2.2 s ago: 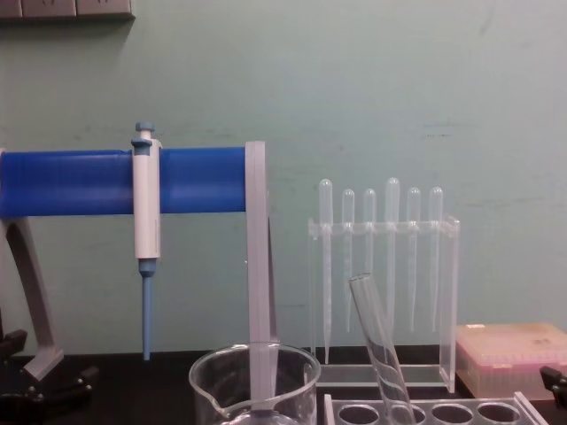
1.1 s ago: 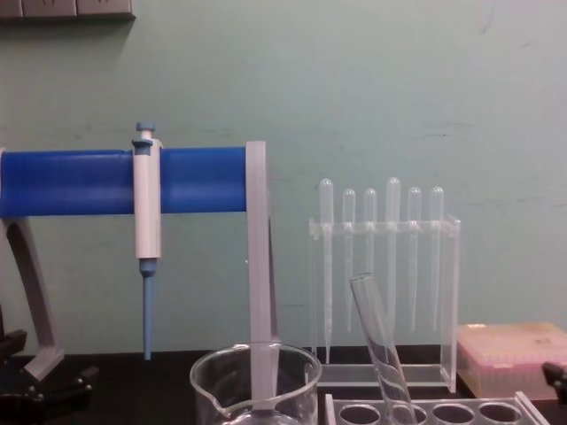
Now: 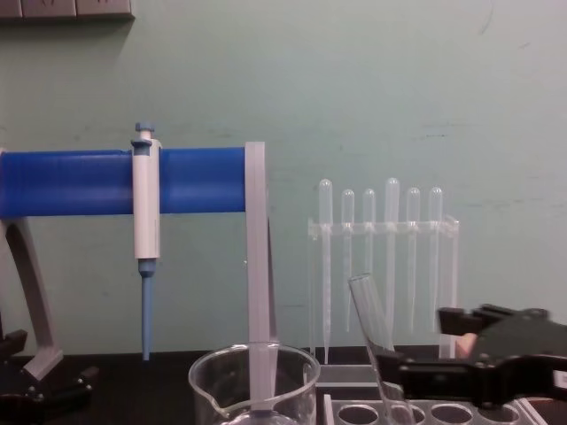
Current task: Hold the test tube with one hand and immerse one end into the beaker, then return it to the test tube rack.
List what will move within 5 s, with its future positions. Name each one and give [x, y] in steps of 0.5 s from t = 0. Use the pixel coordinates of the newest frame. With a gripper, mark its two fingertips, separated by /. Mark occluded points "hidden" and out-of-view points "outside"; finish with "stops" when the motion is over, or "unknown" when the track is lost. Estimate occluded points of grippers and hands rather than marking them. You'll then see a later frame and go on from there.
glass test tube: [394, 391] [394, 391] [395, 390] [399, 360] [409, 300] [415, 274] stops
robot's right gripper: [389, 367]/[446, 321] [341, 371]/[389, 323] [349, 355]/[377, 329] [360, 326]/[373, 315] [388, 223]/[402, 217] [392, 213]/[406, 207] stops

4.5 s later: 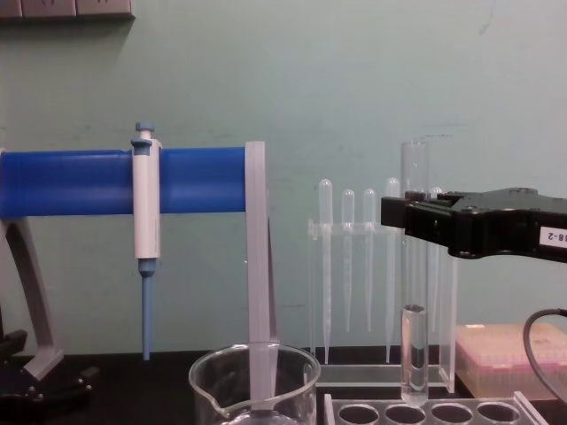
glass test tube: [415, 274] [415, 274] [415, 274] [415, 274] [358, 256] [301, 238] [257, 243] [260, 345] [263, 379] stops
robot's right gripper: [392, 213]/[406, 208] [391, 213]/[406, 208] [391, 213]/[406, 208] [391, 213]/[406, 208] [391, 213]/[406, 208] [311, 146]/[326, 141] [229, 181]/[245, 175] [234, 287]/[250, 278] [239, 324]/[255, 315] stops

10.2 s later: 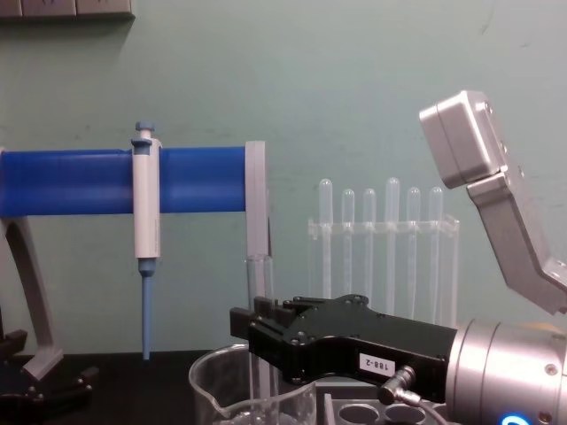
glass test tube: [263, 377] [263, 377] [263, 377] [263, 377] [263, 377] [263, 377] [263, 377] [263, 377] [263, 377] [263, 362] [290, 224]
robot's right gripper: [240, 322]/[255, 312] [240, 322]/[255, 312] [240, 322]/[255, 312] [240, 322]/[255, 312] [240, 322]/[255, 312] [240, 322]/[255, 312] [240, 322]/[255, 312] [240, 322]/[255, 312] [240, 322]/[255, 312] [240, 316]/[255, 307] [257, 155]/[274, 148]

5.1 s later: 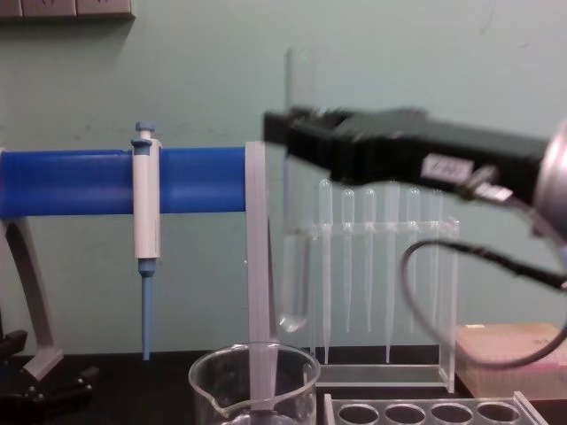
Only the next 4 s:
glass test tube: [297, 190] [410, 230] [428, 299] [421, 337] [415, 374] [412, 388] stops
robot's right gripper: [278, 124]/[295, 117] [401, 187]/[417, 179] [405, 242]/[421, 234] [402, 277]/[417, 269] [391, 325]/[406, 315] [380, 340]/[416, 317] [452, 359]/[522, 315] outside outside

